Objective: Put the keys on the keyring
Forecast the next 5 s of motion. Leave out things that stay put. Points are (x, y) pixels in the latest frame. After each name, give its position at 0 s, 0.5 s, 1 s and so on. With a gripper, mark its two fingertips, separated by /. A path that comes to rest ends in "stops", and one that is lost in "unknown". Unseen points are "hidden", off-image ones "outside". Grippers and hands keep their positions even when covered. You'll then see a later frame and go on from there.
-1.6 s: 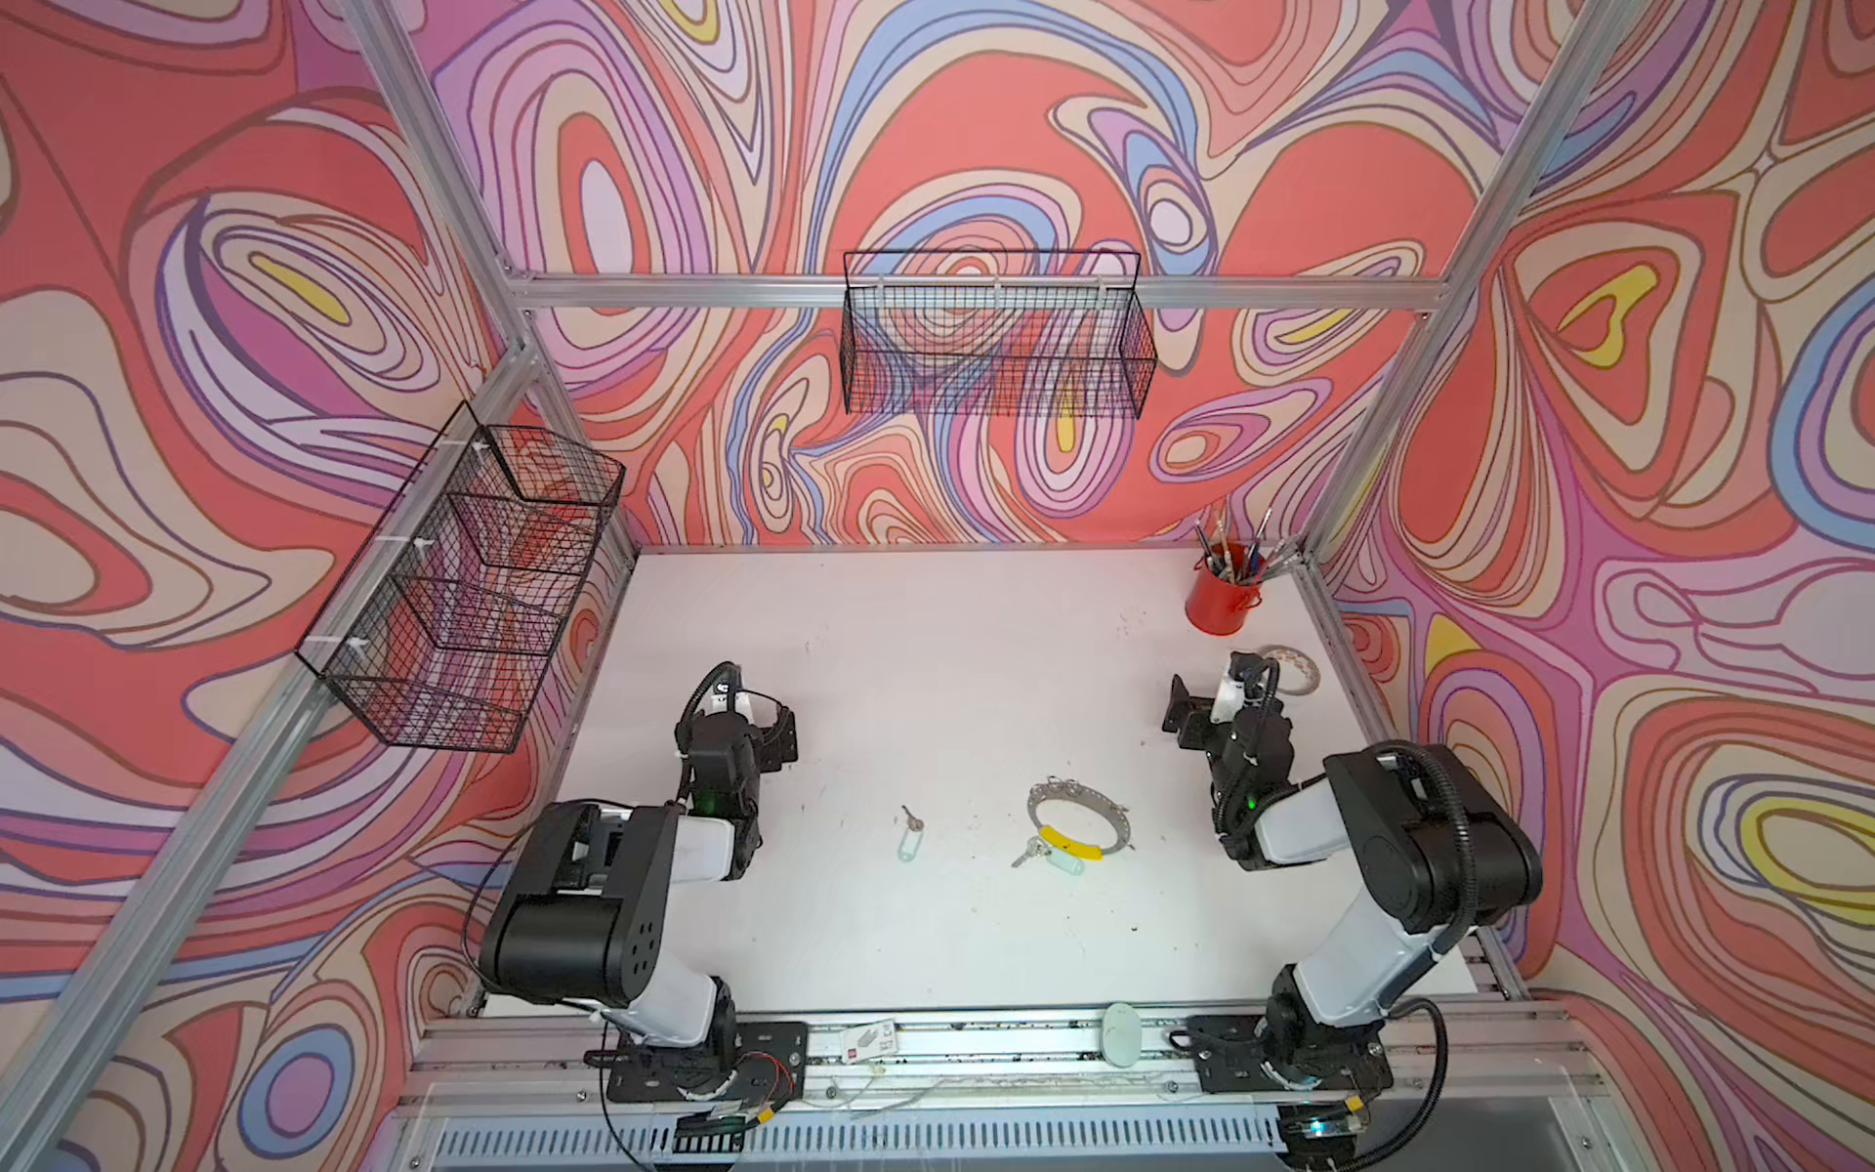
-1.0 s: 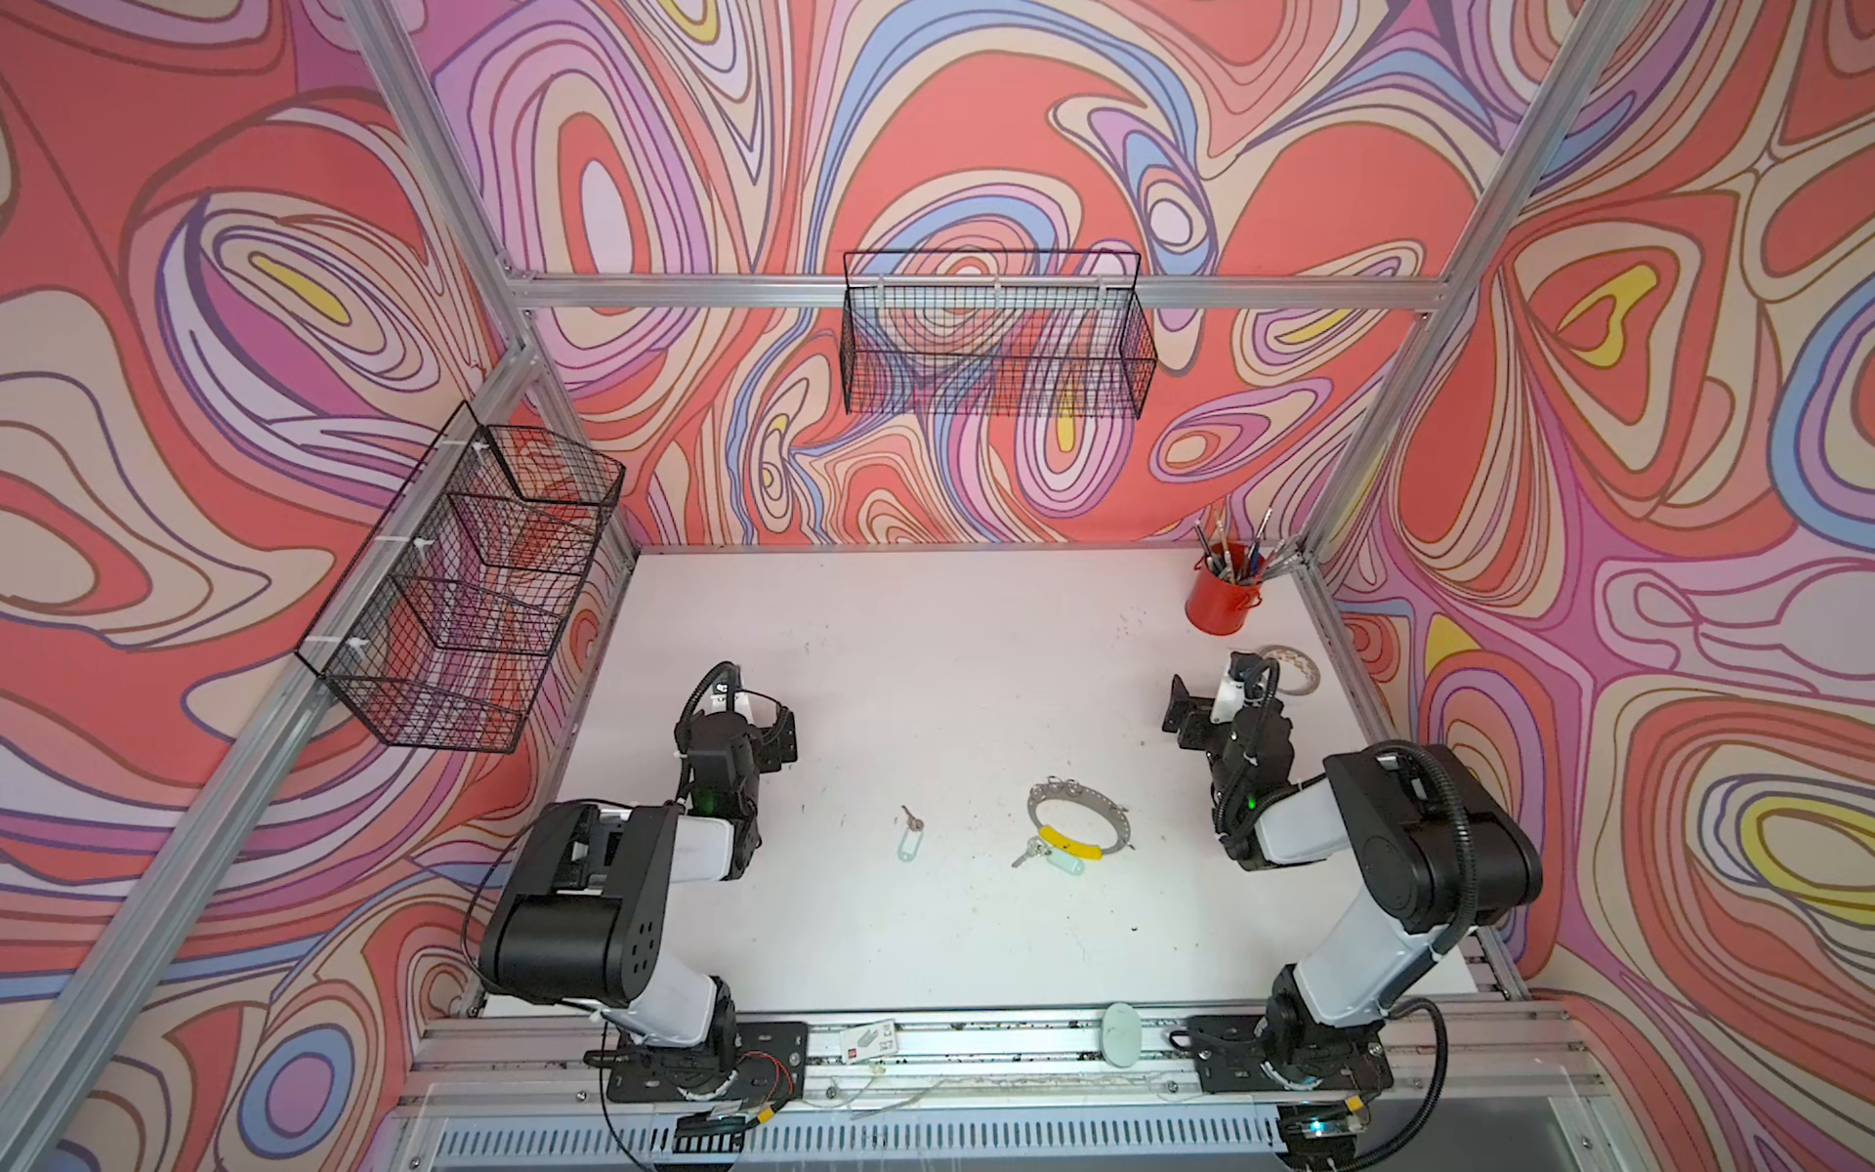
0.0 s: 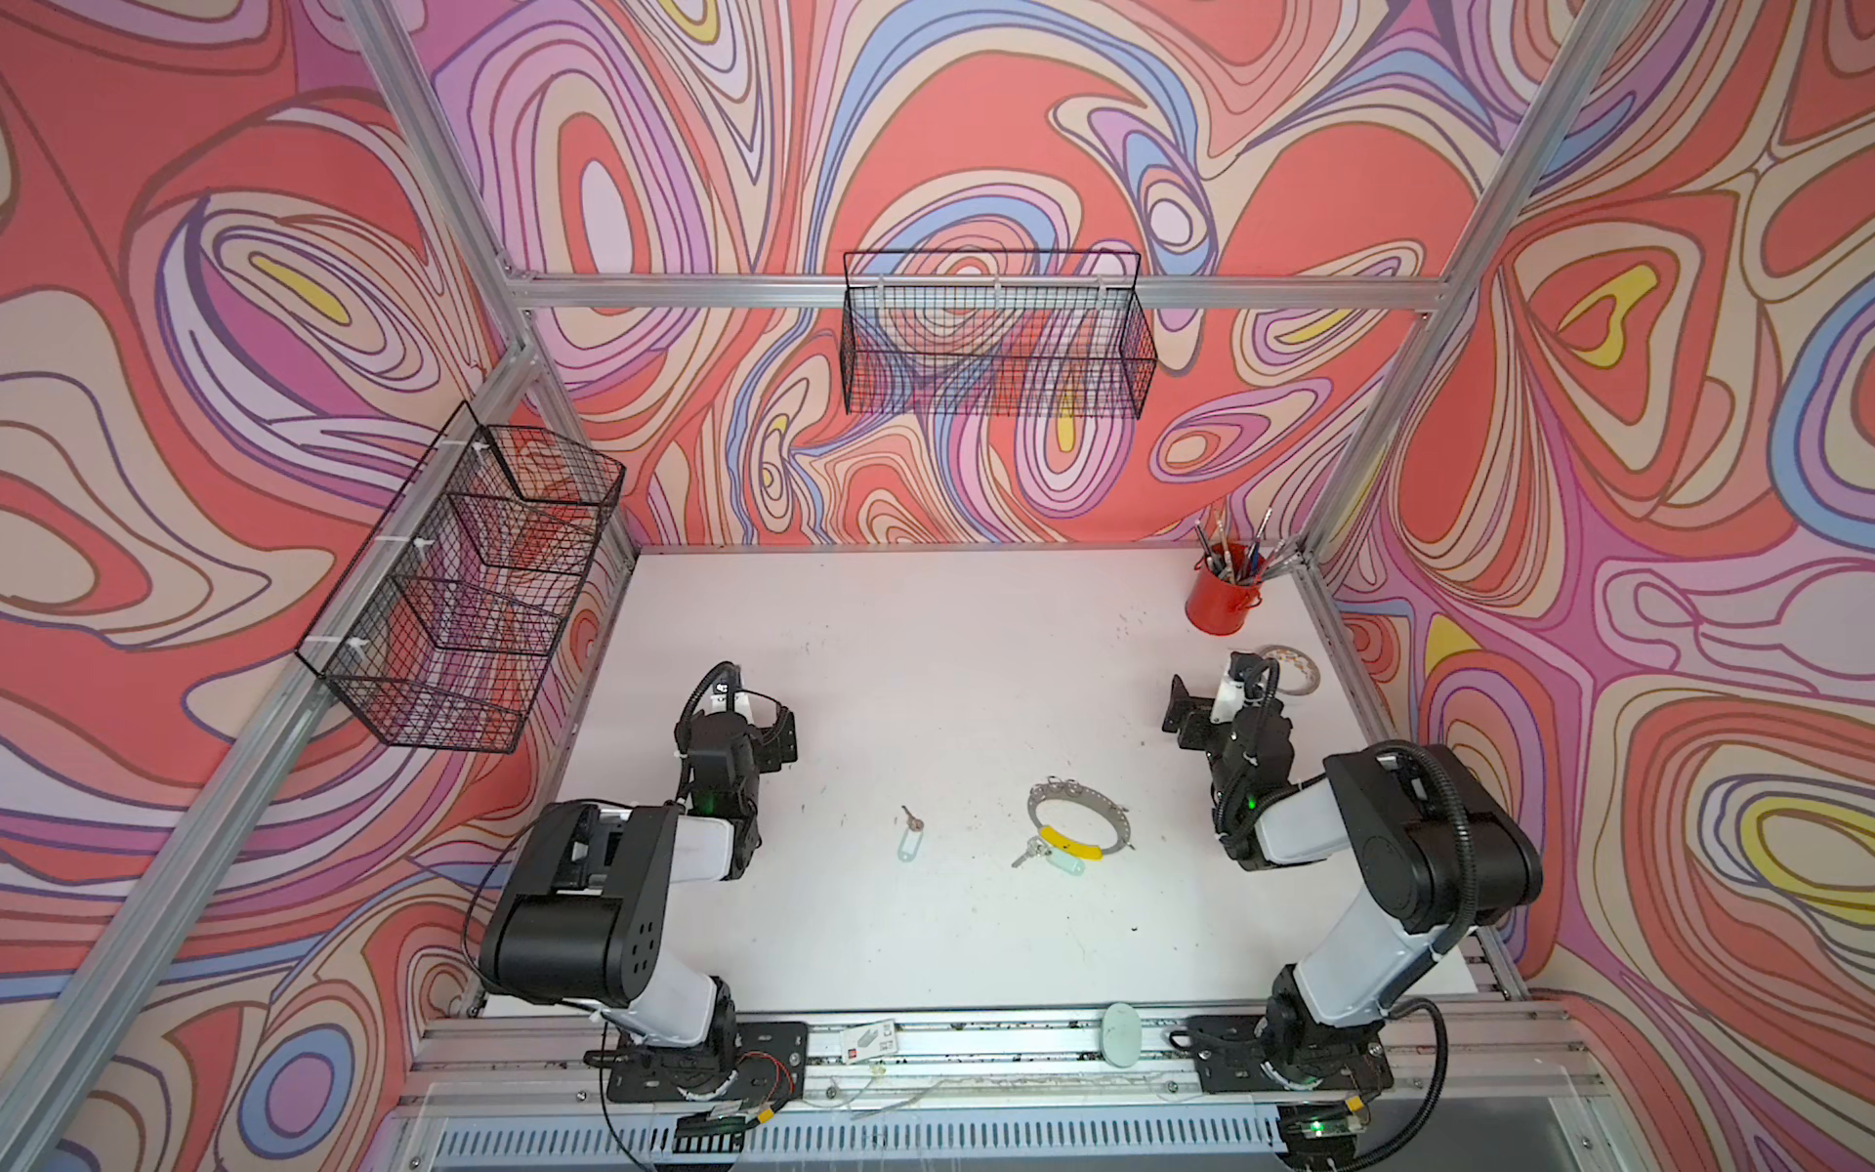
large metal keyring with yellow grip: (1078, 817) (1078, 817) (1078, 817) (1078, 817) (1078, 817) (1079, 818) (1080, 820) (1066, 813) (1024, 789) (995, 759) (992, 760)
left gripper: (785, 721)/(785, 744) (759, 677)/(769, 705) (732, 633)/(753, 665) (835, 711)/(837, 731) (894, 735)/(894, 751) (917, 744)/(917, 759) (917, 744)/(917, 759) (916, 744)/(916, 759) (916, 745)/(916, 760) (928, 752)/(928, 767) (957, 763)/(951, 778)
right gripper: (1175, 686)/(1169, 724) (1198, 665)/(1186, 700) (1222, 645)/(1204, 677) (1143, 771)/(1143, 797) (1118, 817)/(1118, 843) (1104, 839)/(1104, 864) (1100, 844)/(1100, 861) (1088, 844)/(1088, 856) (1048, 825)/(1048, 837) (1015, 791)/(1015, 804) (1037, 759)/(1039, 778)

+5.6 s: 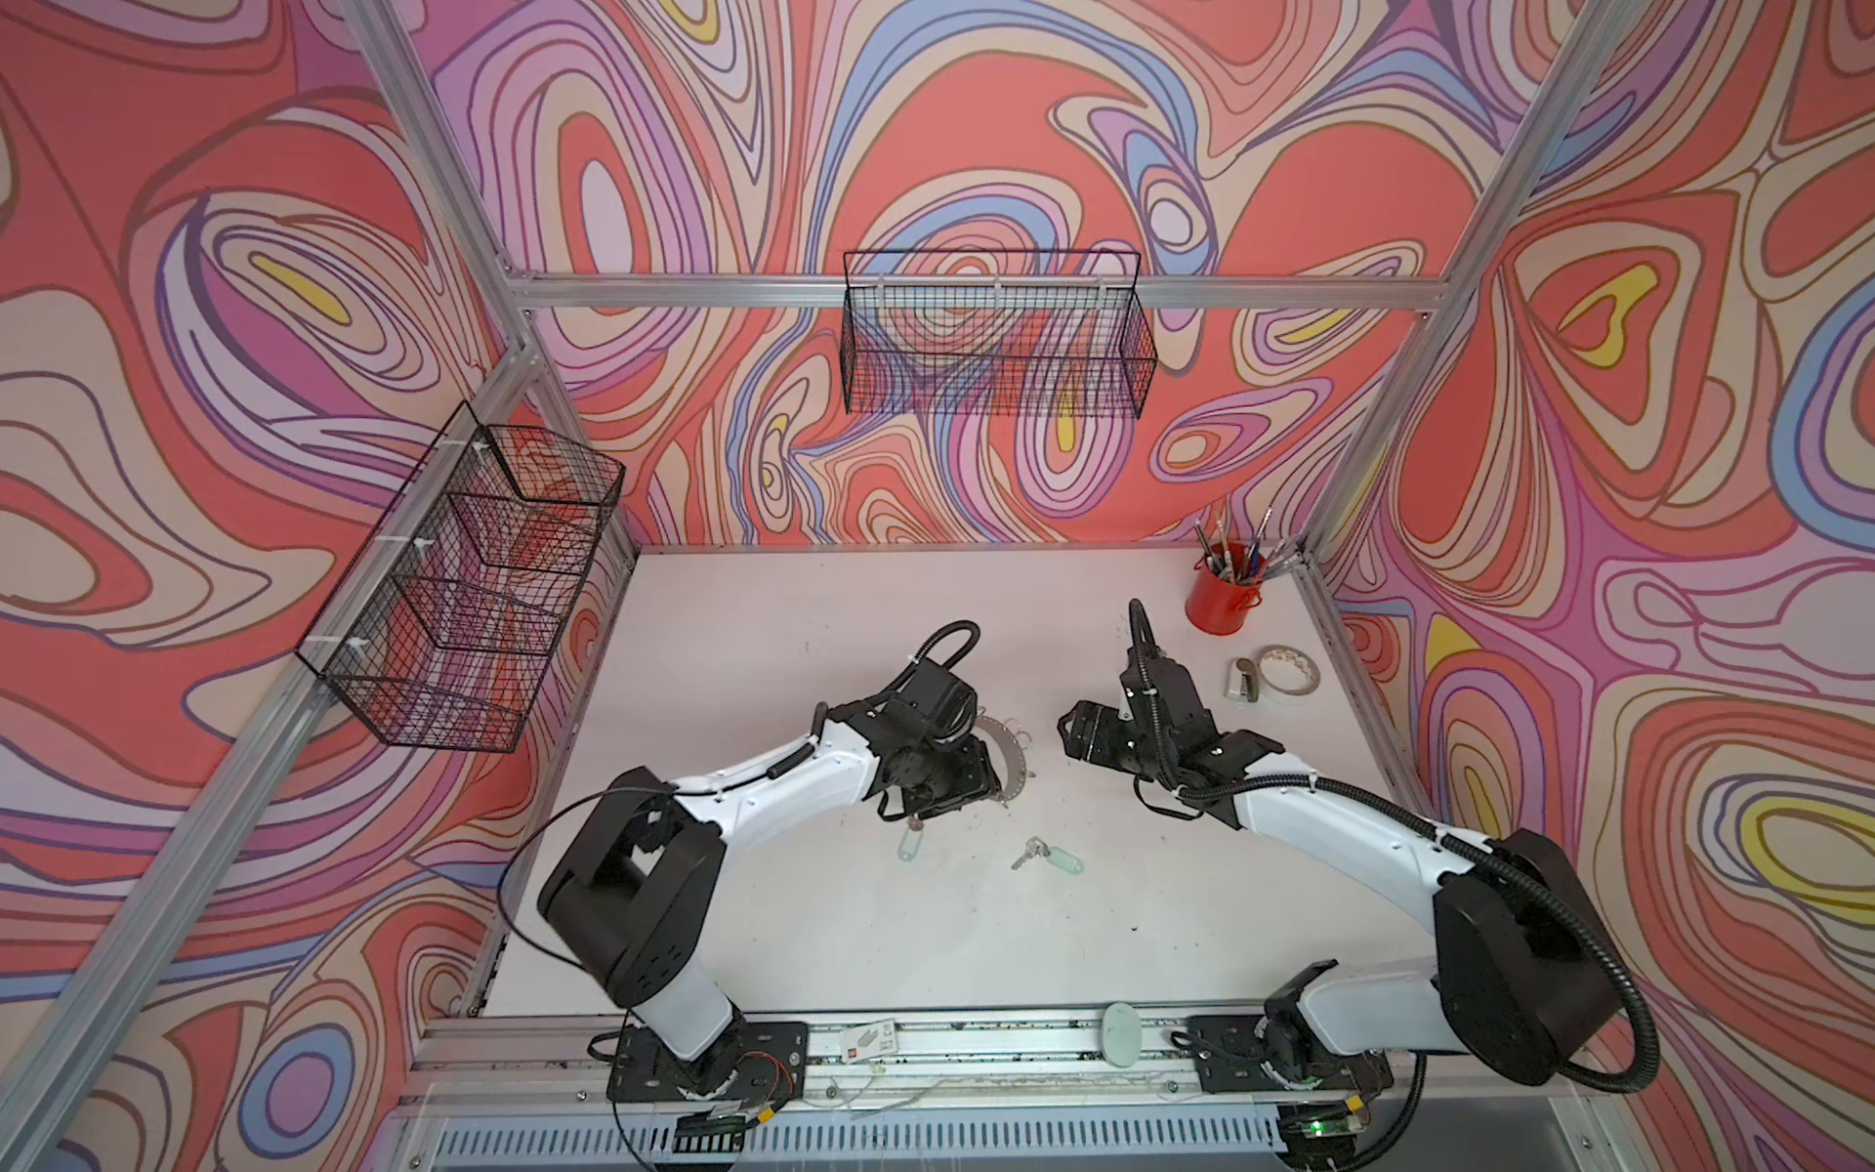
large metal keyring with yellow grip: (987, 762) (990, 765) (990, 765) (988, 763) (977, 754) (973, 733) (982, 729) (991, 727) (994, 718) (1003, 728) (1027, 728)
left gripper: (990, 776)/(979, 791) (999, 782)/(987, 794) (999, 779)/(990, 788) (999, 777)/(990, 786) (986, 753)/(979, 762) (976, 718)/(971, 729) (986, 697)/(985, 707) (998, 683)/(998, 692) (1005, 671)/(1005, 680) stops
right gripper: (1063, 721)/(1066, 747) (1066, 732)/(1072, 762) (1069, 741)/(1075, 771) (1069, 743)/(1075, 773) (1059, 731)/(1070, 762) (1050, 700)/(1073, 740) (1047, 678)/(1081, 728) (1045, 676)/(1068, 715) (1042, 679)/(1042, 697) (1031, 679)/(1032, 694) (1020, 683)/(1023, 694)

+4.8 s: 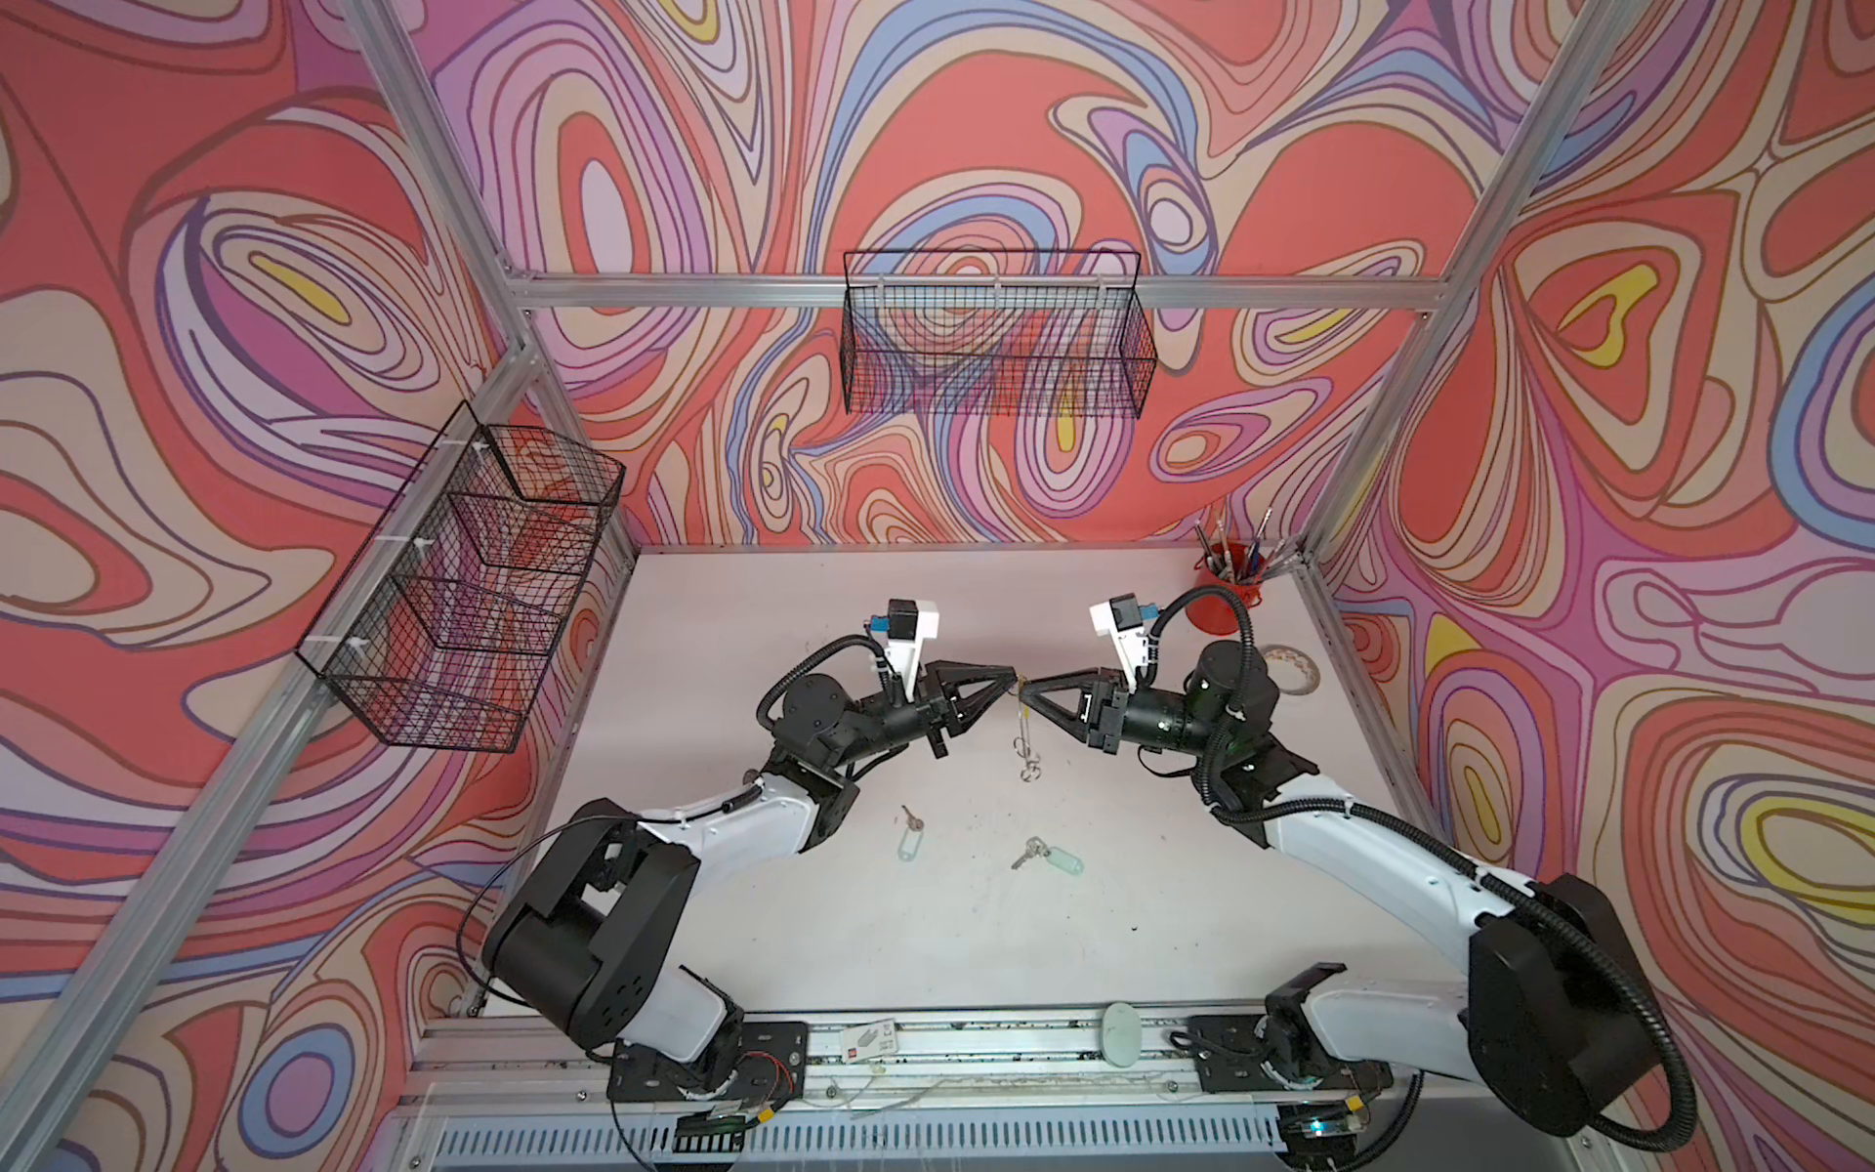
large metal keyring with yellow grip: (1025, 730) (1028, 727) (1011, 723) (1000, 734) (1009, 738) (1030, 742) (1014, 766) (1010, 766) (1009, 760) (1008, 754) (1010, 744)
left gripper: (1017, 671)/(1017, 680) (1017, 671)/(1017, 680) (1019, 672)/(1019, 680) (1016, 673)/(1017, 683) (994, 670)/(999, 691) (974, 685)/(983, 718) (1002, 715)/(999, 742) (1009, 720)/(1005, 742) (1011, 719)/(1009, 735) (1013, 718)/(1013, 728) (1017, 711)/(1017, 720)
right gripper: (1022, 683)/(1025, 694) (1017, 683)/(1019, 694) (1014, 683)/(1017, 691) (1017, 683)/(1019, 691) (1021, 685)/(1022, 694) (1026, 701)/(1029, 710) (1018, 725)/(1019, 734) (1036, 709)/(1031, 723) (1061, 684)/(1048, 703) (1085, 658)/(1066, 684) (1073, 665)/(1060, 691)

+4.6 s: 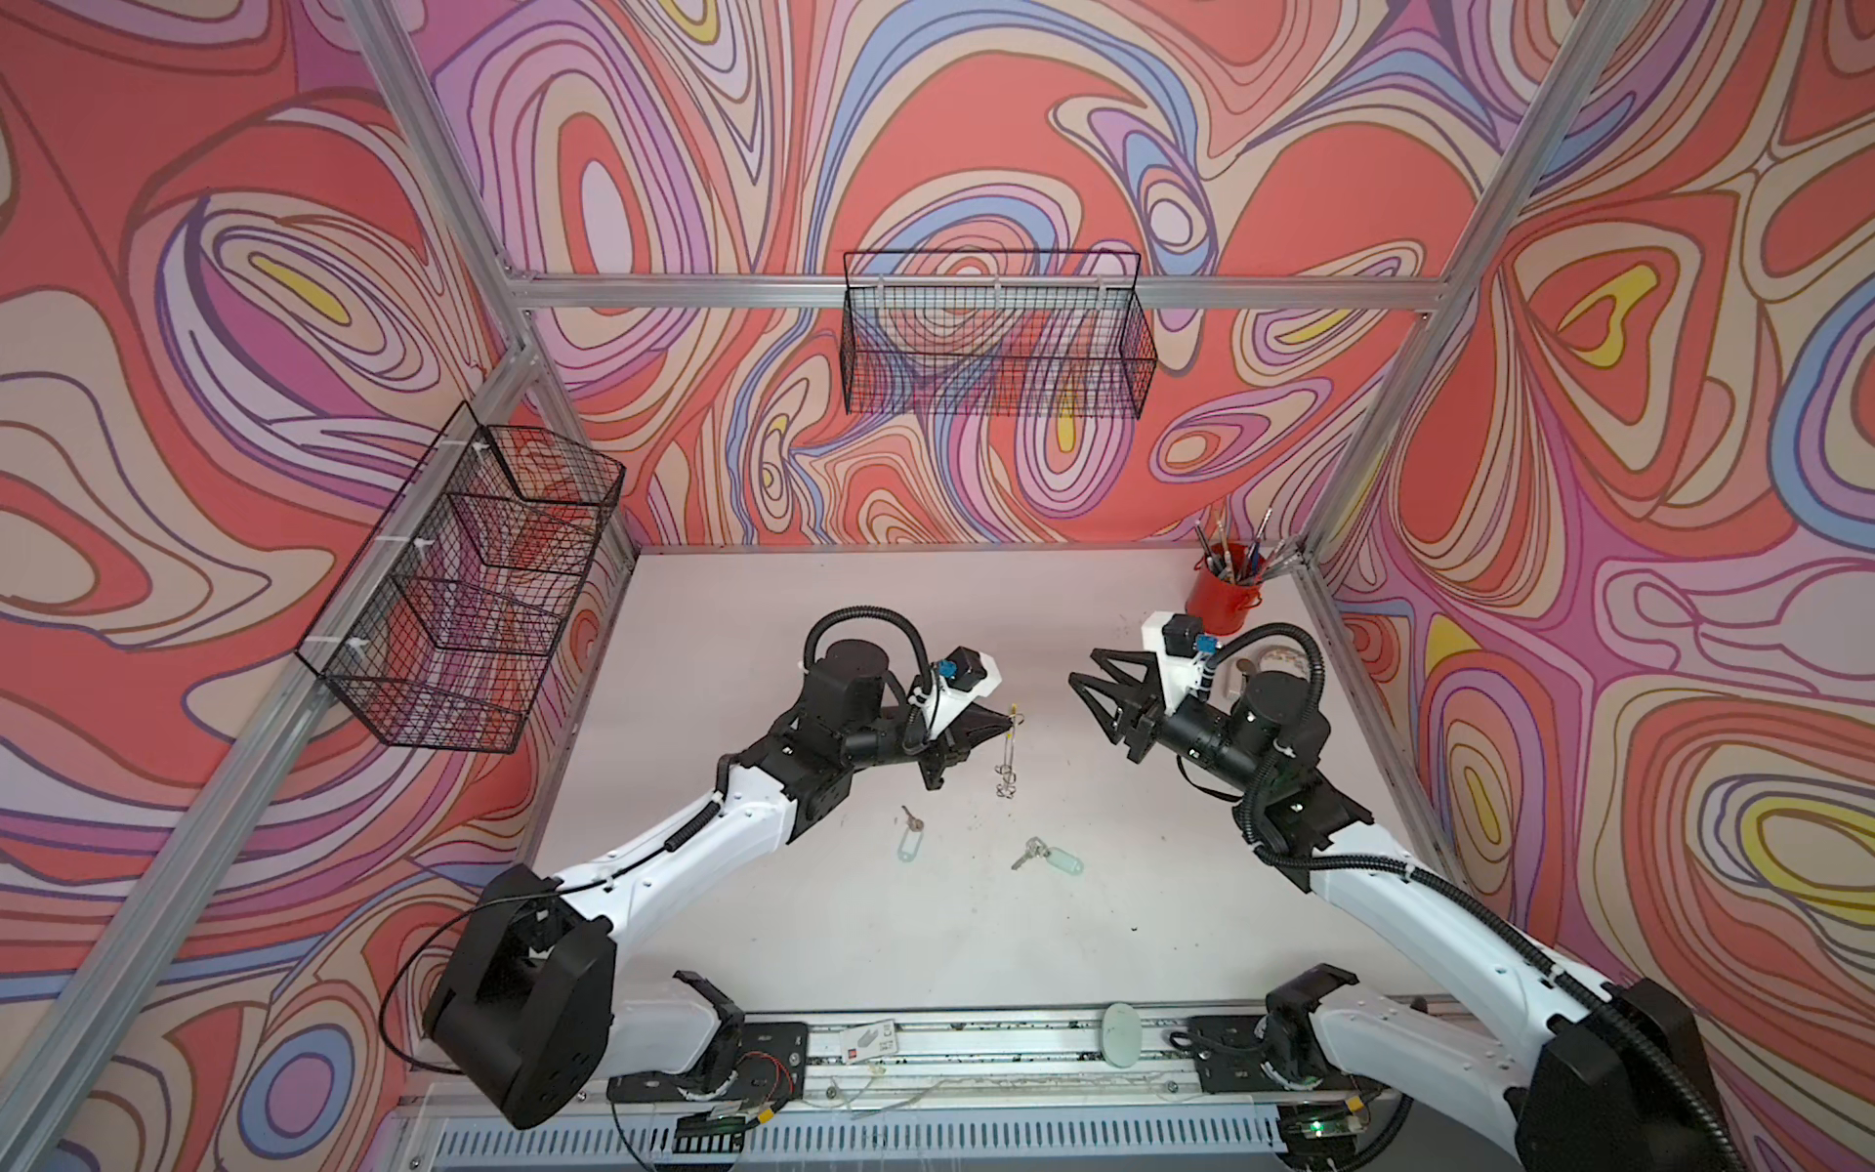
large metal keyring with yellow grip: (1008, 753) (1010, 742) (1013, 731) (1017, 729) (1022, 732) (1022, 727) (1016, 744) (1009, 761) (1013, 755) (992, 745) (955, 725)
left gripper: (1014, 718)/(1014, 727) (1017, 709)/(1017, 718) (1021, 701)/(1021, 710) (1025, 700)/(1025, 708) (1027, 704)/(1028, 714) (1011, 712)/(1022, 738) (1011, 709)/(1018, 733) (1011, 707)/(1014, 728) (1011, 710)/(1011, 717) (990, 698)/(989, 705) (954, 690)/(951, 699)
right gripper: (1090, 653)/(1069, 680) (1069, 668)/(1057, 693) (1048, 683)/(1045, 707) (1037, 690)/(1037, 709) (1031, 691)/(1031, 703) (1031, 689)/(1031, 697) (1026, 701)/(1026, 709) (1021, 713)/(1021, 721) (1028, 702)/(1023, 723) (1074, 676)/(1046, 711) (1104, 686)/(1080, 712)

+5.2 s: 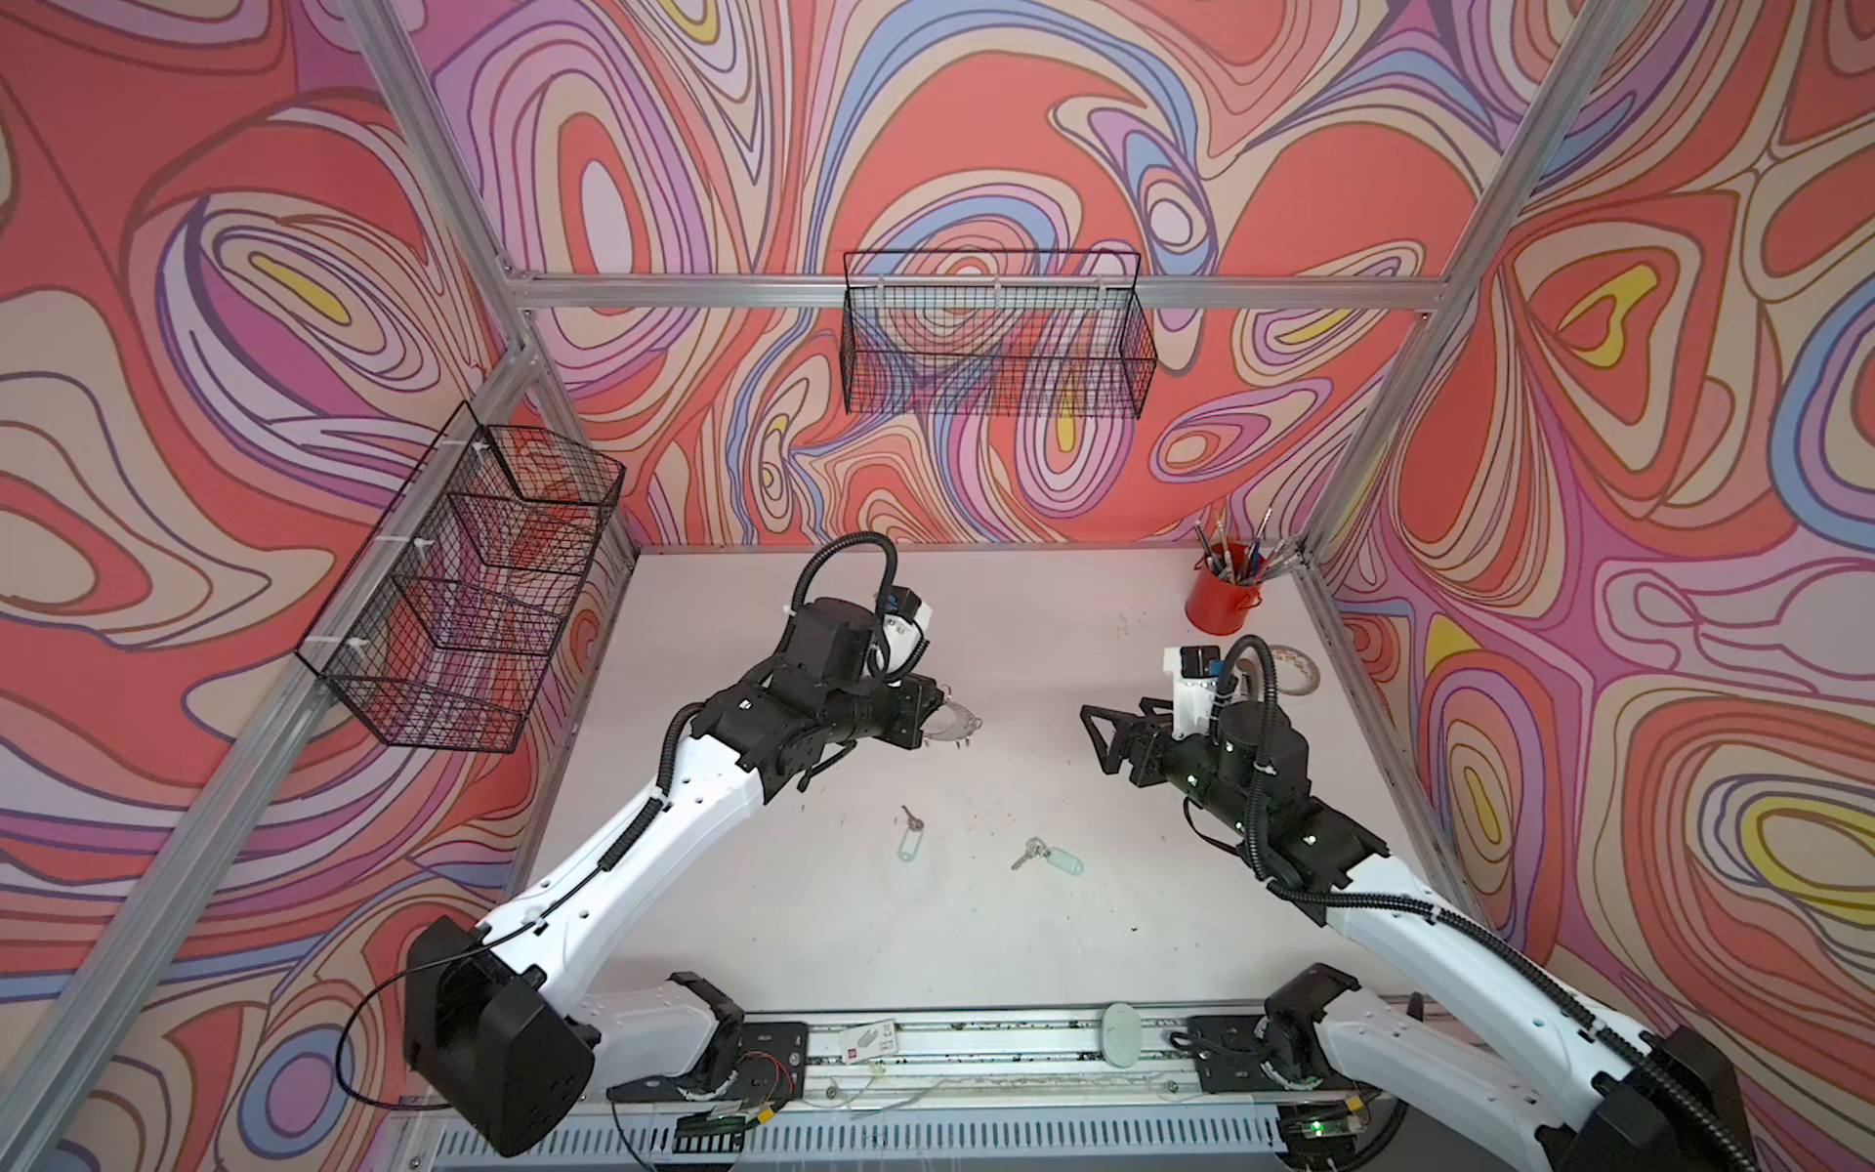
large metal keyring with yellow grip: (946, 718) (943, 724) (943, 741) (945, 737) (943, 737) (937, 742) (932, 744) (933, 742) (934, 738) (943, 741) (959, 769)
key with pale green tag: (1046, 856) (1046, 856) (1046, 856) (1046, 856) hidden hidden hidden hidden hidden (1032, 819) (1024, 790)
left gripper: (943, 694)/(941, 703) (937, 703)/(934, 712) (934, 712)/(932, 721) (934, 714)/(932, 723) (934, 715)/(932, 724) (933, 715)/(930, 724) (932, 715)/(929, 724) (932, 715)/(929, 724) (932, 715)/(929, 724) (936, 710)/(933, 719) (958, 734)/(955, 742)
right gripper: (1084, 706)/(1087, 727) (1069, 756)/(1078, 782) (1040, 826)/(1052, 856) (1027, 843)/(1039, 872) (1021, 851)/(1032, 879) (1019, 854)/(1029, 875) (1022, 856)/(1028, 869) (1022, 856)/(1028, 866) (1022, 856)/(1028, 864) (1029, 804)/(1030, 814) (1018, 776)/(1018, 785)

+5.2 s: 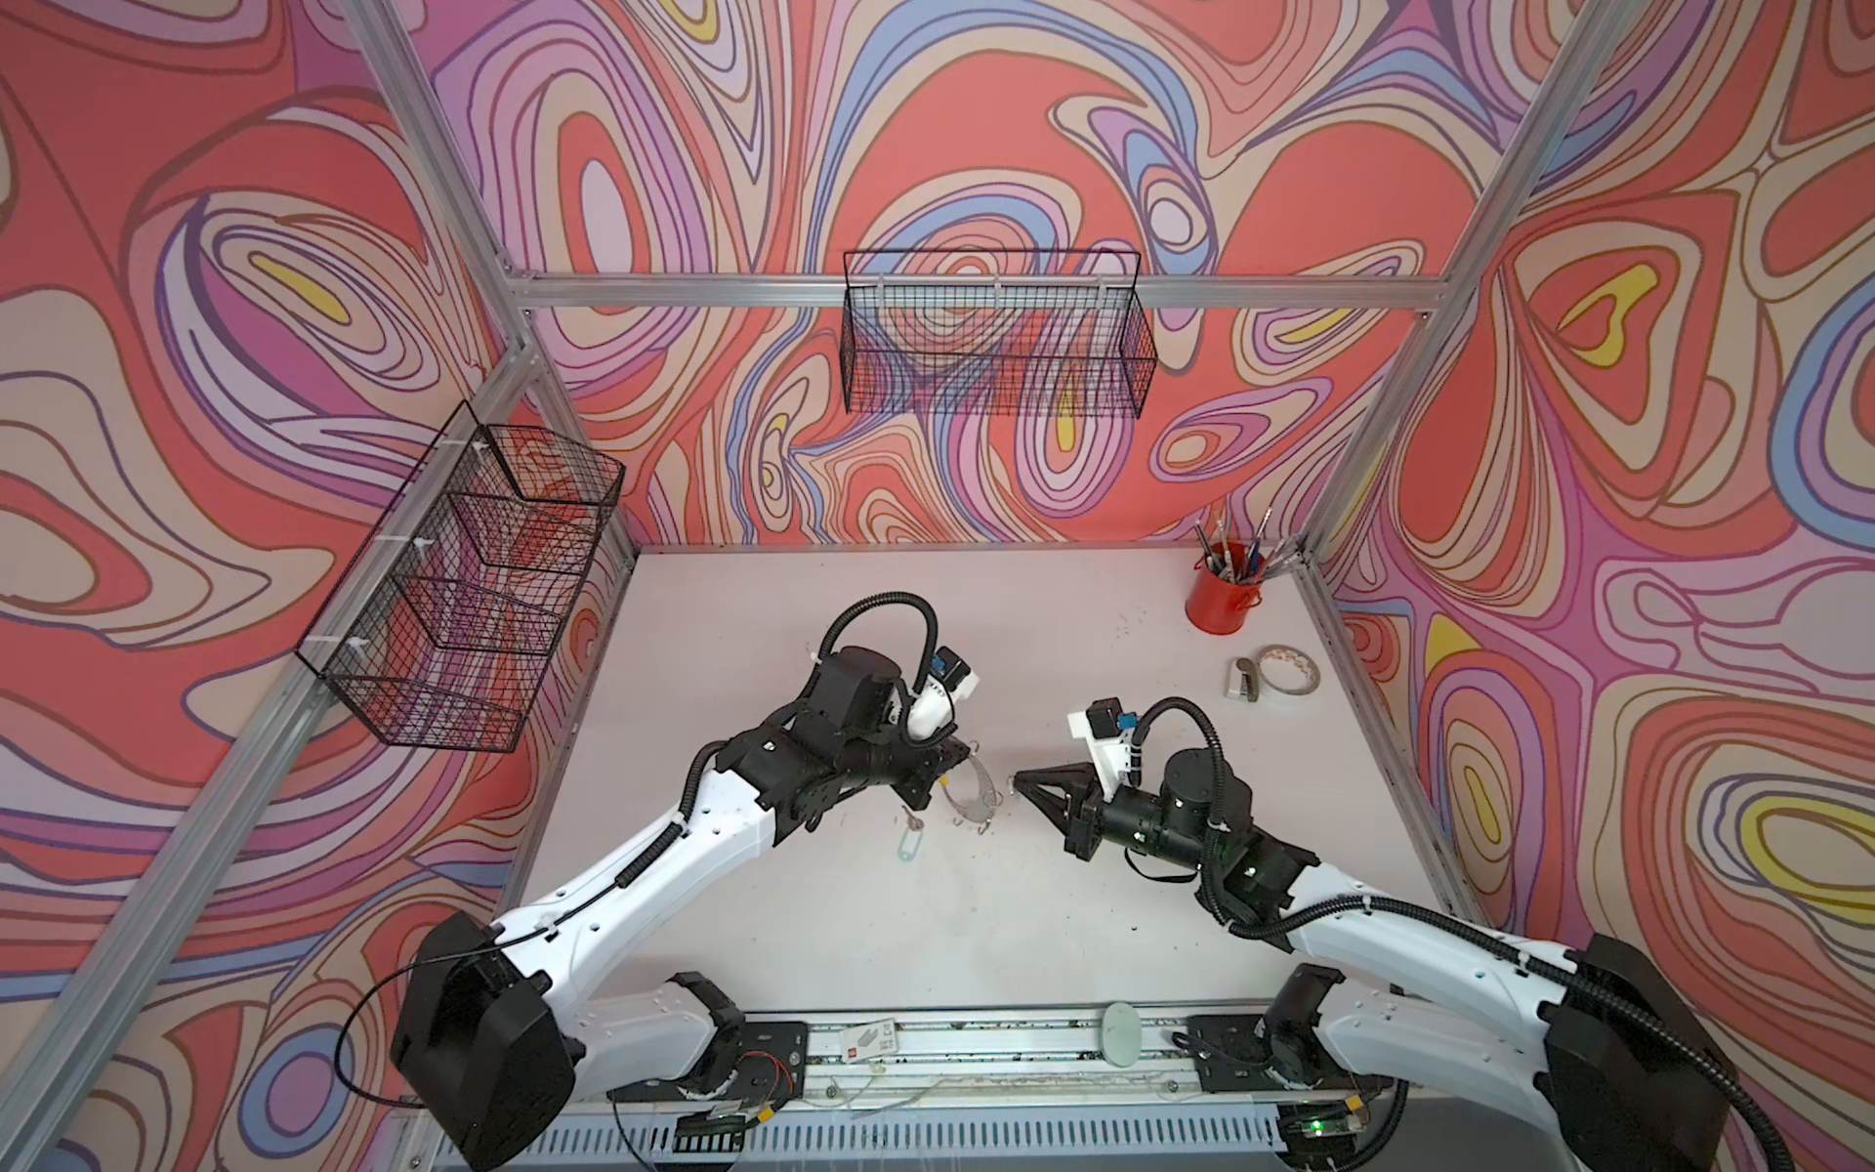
key with pale green tag: (1022, 785) (1020, 775) (1015, 762) (1010, 756) (1008, 756) (1006, 751) (1002, 747) (999, 747) (999, 756) (999, 764) (999, 771)
right gripper: (1014, 774)/(1014, 782) (1014, 764)/(1014, 773) (1011, 750)/(1011, 759) (1004, 744)/(1004, 753) (1002, 744)/(1002, 753) (1000, 740)/(1000, 749) (996, 737)/(996, 746) (993, 735)/(993, 744) (1012, 721)/(1022, 746) (1031, 706)/(1052, 748) (1046, 694)/(1075, 750)

